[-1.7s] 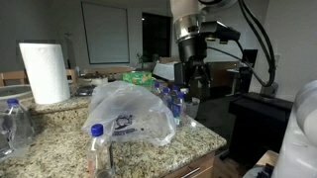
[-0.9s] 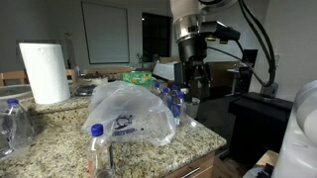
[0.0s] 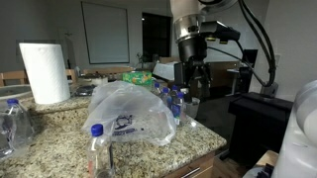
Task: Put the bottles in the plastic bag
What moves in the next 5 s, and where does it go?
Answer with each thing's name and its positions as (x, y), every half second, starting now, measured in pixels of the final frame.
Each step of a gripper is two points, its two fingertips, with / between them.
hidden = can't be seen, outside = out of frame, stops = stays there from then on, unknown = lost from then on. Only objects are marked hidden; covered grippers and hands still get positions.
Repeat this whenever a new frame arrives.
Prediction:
clear water bottle with blue cap: (101, 156) (101, 156) (101, 156) (101, 156) (101, 156) (101, 156) (101, 156) (101, 156) (101, 156) (104, 154) (118, 141)
gripper: (207, 97)/(190, 102) (207, 97)/(190, 102) (206, 96)/(189, 102) (183, 95)/(159, 102) (159, 108)/(131, 115) (130, 114)/(97, 119) (119, 128)/(82, 137) (114, 132)/(85, 139) (109, 132)/(95, 136) (107, 132)/(95, 134) (121, 117)/(110, 119)

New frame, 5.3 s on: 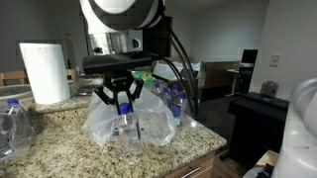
clear water bottle with blue cap: (129, 131) (143, 125) (151, 110) (150, 113) (150, 120) (151, 124) stops
translucent plastic bag: (130, 115) (130, 115) (132, 112) (134, 111) (136, 110) (130, 111) (131, 111) (135, 112) stops
gripper: (131, 110)/(121, 113) (144, 112)/(135, 114) (148, 97)/(140, 99) (150, 101)/(143, 103) (155, 107)/(144, 110) (151, 103)/(134, 107) (146, 110)/(126, 115) (155, 88)/(131, 96) (163, 73)/(141, 80) (176, 66)/(158, 70) (182, 67)/(166, 69)

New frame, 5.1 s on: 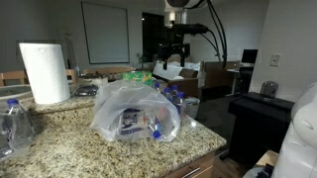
clear water bottle with blue cap: (179, 110) (179, 110) (179, 110) (179, 110) (179, 110) (178, 110) (178, 110) (178, 102) (173, 93) (166, 87) (158, 81)
gripper: (182, 67)/(166, 69) (181, 66)/(165, 69) (184, 79)/(169, 82) (189, 87)/(175, 90) (188, 93)/(175, 96) (185, 98)/(178, 100) (183, 98)/(178, 99) (182, 92)/(178, 93) (182, 80)/(178, 81) (174, 57)/(169, 58) (163, 51)/(159, 53)

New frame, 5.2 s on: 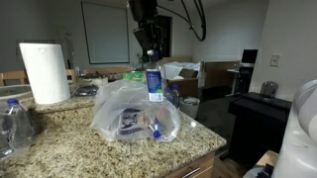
clear water bottle with blue cap: (155, 78) (145, 110) (133, 116) (129, 112) (131, 115) (133, 121) stops
gripper: (160, 60)/(156, 62) (150, 90)/(145, 94) (138, 110)/(133, 116) (134, 99)/(129, 104) (137, 105)/(133, 111) (140, 108)/(135, 117) (143, 107)/(133, 122) (149, 106)/(137, 120) (158, 97)/(142, 108) (165, 76)/(148, 82) (178, 68)/(163, 73)

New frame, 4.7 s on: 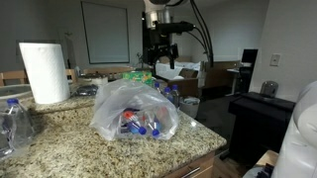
clear water bottle with blue cap: (165, 103) (165, 103) (165, 103) (166, 103) (166, 103) (166, 103) (161, 92) (155, 79) (149, 65) (149, 70) (149, 78)
gripper: (172, 69)/(155, 74) (178, 73)/(165, 78) (176, 84)/(163, 89) (170, 86)/(157, 89) (171, 88)/(158, 91) (172, 91)/(164, 93) (170, 91)/(165, 92) (165, 82)/(160, 83) (154, 53)/(148, 53) (148, 42)/(142, 42) (154, 61)/(147, 63)

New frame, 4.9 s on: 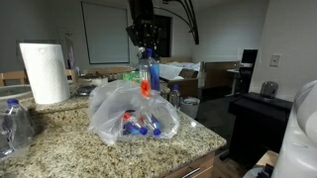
clear water bottle with blue cap: (133, 124) (133, 124) (133, 124) (131, 121) (131, 120) (132, 121) (131, 120) (127, 118) (124, 120) (125, 121) (125, 123)
clear water bottle with blue cap: (149, 75) (147, 100) (140, 113) (136, 106) (138, 105) (141, 111) (140, 111) (137, 108) (136, 113) (136, 115) (135, 117)
gripper: (153, 57)/(147, 59) (157, 88)/(151, 91) (143, 98)/(137, 103) (140, 93)/(134, 98) (144, 94)/(139, 99) (146, 102)/(142, 108) (146, 101)/(140, 108) (140, 87)/(124, 96) (139, 88)/(121, 95) (157, 77)/(138, 80) (182, 57)/(165, 59)

